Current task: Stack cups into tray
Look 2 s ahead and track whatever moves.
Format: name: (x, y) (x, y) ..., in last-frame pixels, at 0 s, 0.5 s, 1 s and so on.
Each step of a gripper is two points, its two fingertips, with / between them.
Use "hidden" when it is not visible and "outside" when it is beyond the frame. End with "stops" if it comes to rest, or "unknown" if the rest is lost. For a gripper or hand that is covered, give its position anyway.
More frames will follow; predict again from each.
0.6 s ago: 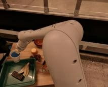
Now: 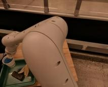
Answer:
white cup with blue cup inside: (9, 62) (8, 63) (7, 65) (8, 66) (11, 65)
robot's right gripper: (11, 57)/(12, 56) (10, 59)/(10, 58) (8, 61)/(8, 60) (7, 65)/(10, 59) (7, 66)/(12, 56)

